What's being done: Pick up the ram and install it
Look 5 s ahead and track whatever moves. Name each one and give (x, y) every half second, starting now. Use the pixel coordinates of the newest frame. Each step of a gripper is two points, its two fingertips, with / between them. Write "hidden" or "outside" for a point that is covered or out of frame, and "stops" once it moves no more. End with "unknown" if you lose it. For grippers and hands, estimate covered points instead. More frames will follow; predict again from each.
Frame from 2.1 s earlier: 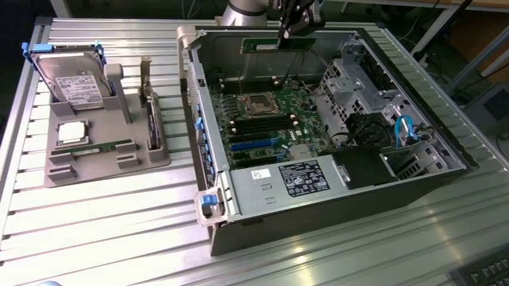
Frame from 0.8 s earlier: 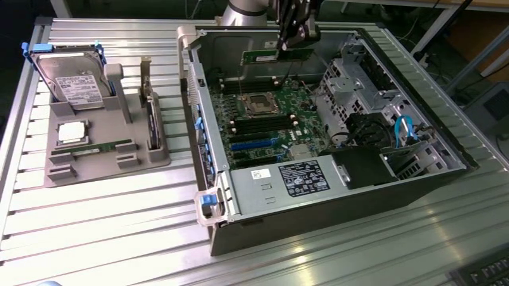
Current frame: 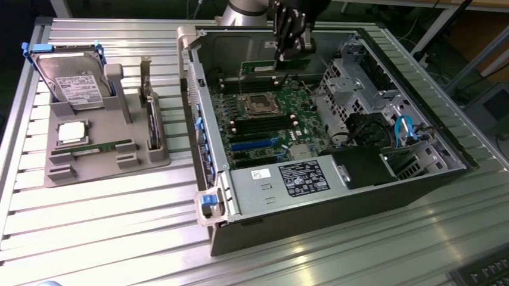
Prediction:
green RAM stick: (275, 67) (274, 70) (273, 73) (272, 76) (271, 79) (271, 82) (272, 85) (272, 89) (272, 92) stops
black robot gripper: (280, 66)/(279, 62) (279, 69)/(278, 65) (278, 72)/(277, 68) (277, 75)/(276, 71) (276, 79)/(275, 75) (276, 82)/(275, 78) (276, 85)/(276, 81) (277, 89)/(276, 85) (277, 92)/(276, 88) stops

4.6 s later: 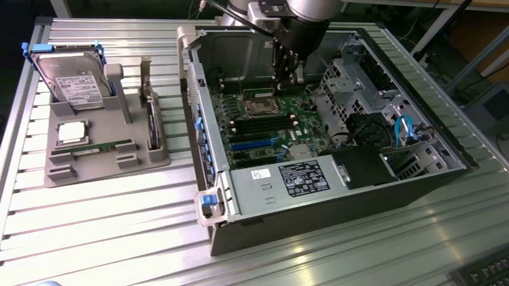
green RAM stick: (272, 94) (271, 96) (270, 99) (270, 102) (270, 102) (269, 102) (269, 104) (268, 107) (268, 110) (268, 112) (267, 115)
black robot gripper: (277, 93)/(276, 89) (276, 96)/(275, 92) (275, 99)/(274, 95) (274, 102)/(273, 98) (274, 102)/(273, 98) (273, 102)/(272, 99) (273, 104)/(272, 100) (272, 107)/(272, 103) (272, 110)/(271, 106) (272, 112)/(271, 108) (271, 115)/(270, 111)

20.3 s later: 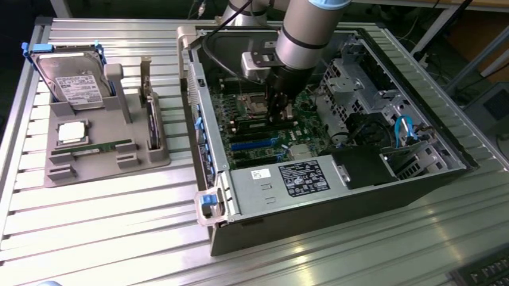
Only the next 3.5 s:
black robot gripper: (270, 124)/(269, 120) (270, 124)/(269, 120) (270, 125)/(269, 121) (271, 124)/(269, 118) (271, 122)/(270, 116) (272, 121)/(270, 113) (274, 118)/(272, 109) (277, 113)/(274, 104)

